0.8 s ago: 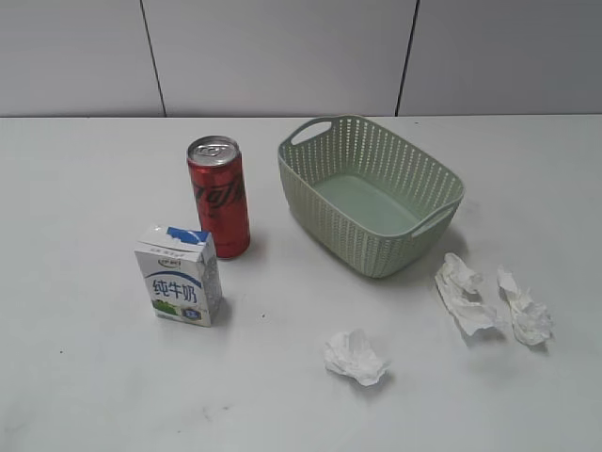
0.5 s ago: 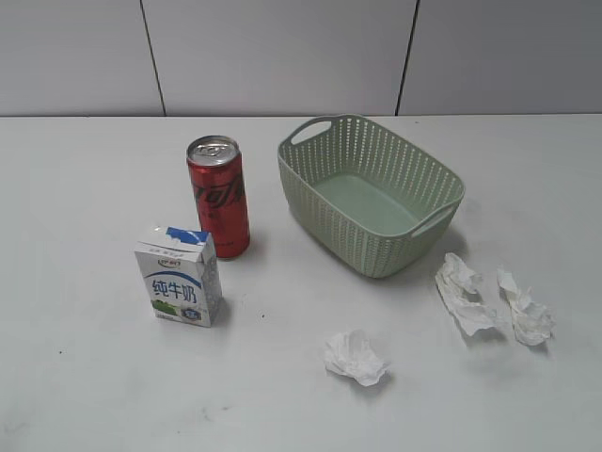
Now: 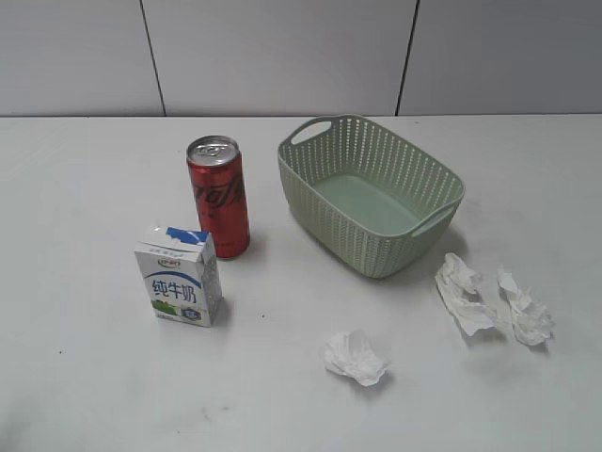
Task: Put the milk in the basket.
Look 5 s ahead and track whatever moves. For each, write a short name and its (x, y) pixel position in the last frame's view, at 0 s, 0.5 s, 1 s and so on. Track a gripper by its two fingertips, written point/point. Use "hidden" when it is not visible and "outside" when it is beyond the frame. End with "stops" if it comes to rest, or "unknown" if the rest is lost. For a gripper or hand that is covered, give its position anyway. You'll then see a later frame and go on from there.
white and blue milk carton: (179, 276) (179, 276) (179, 276) (178, 279) (204, 262) (286, 184) (361, 119) (353, 170) (354, 177) stops
robot's left gripper: outside (62, 161)/(71, 220) (156, 199)/(140, 249) (171, 231)/(156, 273) (167, 224)/(160, 252) (274, 35)/(287, 64) (336, 104)/(353, 122) (335, 156)/(353, 178) (278, 13)/(323, 49) outside outside

